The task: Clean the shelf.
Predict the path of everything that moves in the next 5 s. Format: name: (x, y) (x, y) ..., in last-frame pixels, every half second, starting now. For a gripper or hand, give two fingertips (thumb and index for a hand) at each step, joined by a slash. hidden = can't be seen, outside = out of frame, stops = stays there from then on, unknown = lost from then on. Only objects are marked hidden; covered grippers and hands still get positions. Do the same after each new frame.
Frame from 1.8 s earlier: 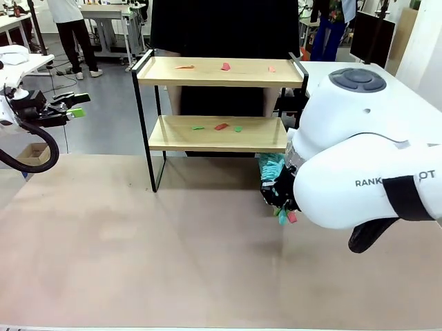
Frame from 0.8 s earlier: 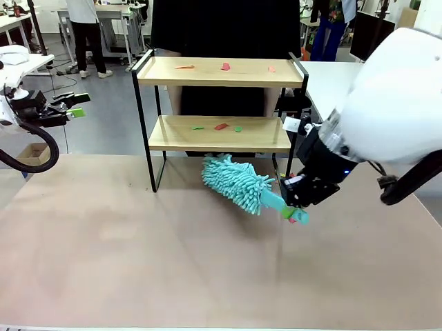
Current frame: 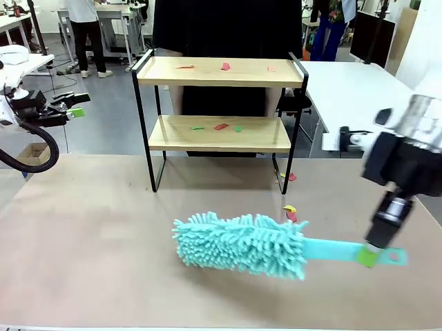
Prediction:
turquoise microfiber duster: (278, 248) (326, 261) (327, 260) (327, 260) (327, 260) (327, 260) (327, 260) (327, 260) (327, 259) (283, 205) (225, 150)
hand on the left: (184, 139)/(182, 150) (185, 139)/(182, 150) (186, 139)/(183, 150) (186, 139)/(183, 150) (193, 131)/(190, 143) (233, 118)/(229, 127) (251, 114)/(248, 121) (251, 114)/(248, 121) (251, 114)/(248, 121) (249, 107)/(245, 114) (186, 137)/(183, 148)
hand on the right: (262, 142)/(262, 153) (262, 142)/(262, 153) (262, 142)/(262, 153) (262, 142)/(262, 153) (263, 142)/(263, 153) (265, 142)/(265, 153) (270, 142)/(270, 153) (274, 141)/(274, 152) (269, 142)/(269, 154) (264, 143)/(265, 154) (263, 143)/(263, 154)
robot's right gripper: (365, 261)/(363, 264) (438, 273)/(437, 278) (438, 274)/(437, 278) (438, 274)/(437, 278) (438, 274)/(437, 278) (438, 274)/(437, 278) (438, 274)/(437, 278) (438, 274)/(437, 278) (437, 273)/(436, 277) (365, 232)/(361, 235) (281, 194)/(275, 194)

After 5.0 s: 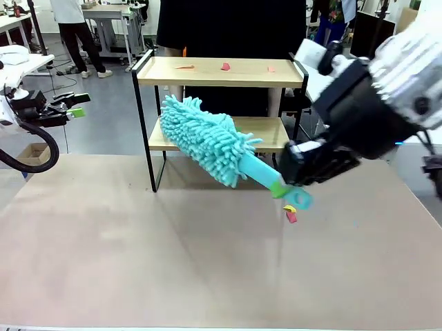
turquoise microfiber duster: (225, 150) (221, 148) (205, 147) (184, 136) (179, 125) (182, 120) (170, 121) (168, 122) (179, 122) (215, 126) (262, 133)
robot's right gripper: (281, 194)/(275, 194) (269, 191)/(263, 191) (254, 189)/(248, 189) (210, 171)/(204, 170) (198, 155)/(192, 154) (186, 145)/(181, 144) (163, 149)/(158, 148) (160, 150)/(155, 148) (170, 152)/(165, 150) (218, 158)/(213, 156) (274, 169)/(269, 167)

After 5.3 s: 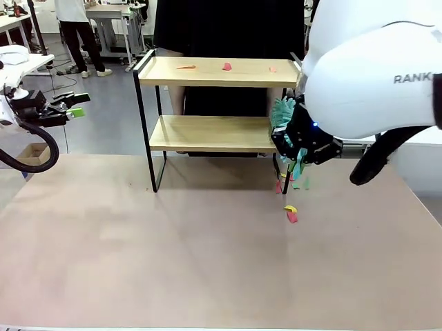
turquoise microfiber duster: (289, 137) (286, 132) (273, 126) (267, 145) (280, 187) (301, 227) (341, 257) stops
long red paper scrap: (278, 188) (269, 188) stops
hand on the left: (184, 141)/(182, 152) (184, 141)/(182, 152) (184, 141)/(182, 152) (184, 141)/(182, 152) (184, 141)/(182, 152) (184, 141)/(182, 152) (184, 141)/(182, 152) (187, 138)/(185, 149) (206, 119)/(203, 131) (236, 73)/(233, 81) (248, 55)/(245, 61)
hand on the right: (262, 143)/(261, 154) (262, 143)/(261, 154) (262, 143)/(261, 154) (262, 143)/(261, 154) (261, 143)/(261, 154) (261, 143)/(260, 154) (261, 143)/(260, 154) (261, 143)/(260, 154) (261, 143)/(261, 154) (264, 142)/(264, 153) (269, 142)/(270, 153)
robot's right gripper: (298, 171)/(292, 169) (293, 171)/(288, 169) (296, 155)/(290, 154) (296, 173)/(292, 173) (334, 201)/(331, 203) (412, 239)/(411, 241) outside stops

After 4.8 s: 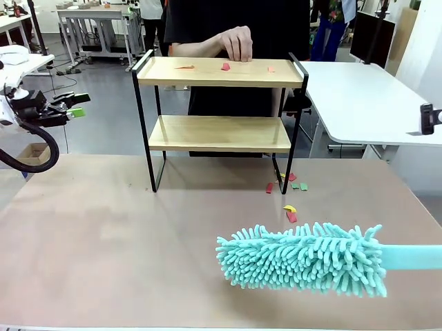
turquoise microfiber duster: (343, 259) (343, 259) (341, 257) (291, 198) (228, 93) (189, 29) (186, 27) (183, 25) (177, 27) (165, 29) (152, 34)
hand on the left: (247, 55)/(245, 61) (248, 55)/(245, 61) (248, 55)/(245, 61) (247, 55)/(244, 61) (221, 92)/(217, 99) (203, 118)/(198, 126) (195, 127)/(192, 137) (188, 137)/(185, 147) (185, 141)/(183, 152) stops
robot's right gripper: outside outside outside (406, 208)/(404, 210) (286, 108)/(279, 106) (233, 54)/(225, 50) (231, 55)/(223, 50) (202, 50)/(194, 47) (183, 44)/(175, 42) (159, 53)/(152, 51) (141, 47)/(134, 45)

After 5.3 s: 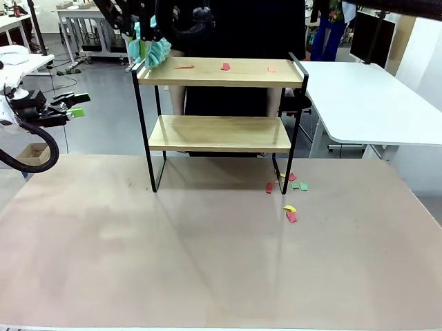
turquoise microfiber duster: (151, 41) (155, 50) (156, 52) (183, 52) (228, 54) (276, 56) (288, 52) (261, 37) (233, 22) (251, 73) (298, 167)
thin orange paper scrap: (185, 67) (185, 67) (185, 67) (207, 68) (227, 68) hidden hidden hidden hidden hidden hidden
square red paper scrap: (226, 66) (226, 66) (226, 66) (230, 66) (252, 67) (278, 68) hidden hidden (293, 174) stops
small pink paper scrap: (271, 69) (271, 69) (271, 69) (271, 69) (276, 69) (301, 101) (330, 153) (332, 163) (334, 173) hidden hidden
robot's right gripper: (143, 56)/(136, 54) (147, 66)/(140, 64) (148, 67)/(141, 66) (173, 66)/(167, 64) (229, 66)/(223, 64) (294, 75)/(287, 73) (332, 61)/(325, 60) (322, 38)/(314, 36) (300, 17)/(294, 13) (329, 98)/(326, 96) (412, 158)/(410, 158)

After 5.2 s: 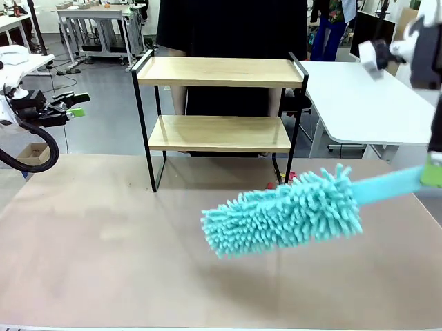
turquoise microfiber duster: (317, 205) (324, 223) (329, 229) (331, 217) (332, 205) (335, 188) (332, 174) (324, 163) (316, 152) (311, 152) (306, 152)
robot's left gripper: (84, 112)/(89, 97) (84, 112)/(89, 97) (84, 112)/(89, 97) (84, 112)/(89, 97) (84, 112)/(90, 98) (88, 125)/(100, 111) (105, 147)/(116, 134) (115, 166)/(127, 151) (116, 165)/(127, 150) (122, 165)/(133, 151) (137, 167)/(144, 152)
robot's right gripper: (432, 188)/(431, 188) outside outside outside outside outside (427, 160)/(430, 162) (413, 148)/(416, 150) (408, 145)/(411, 147) (409, 145)/(412, 147) (387, 148)/(390, 150)

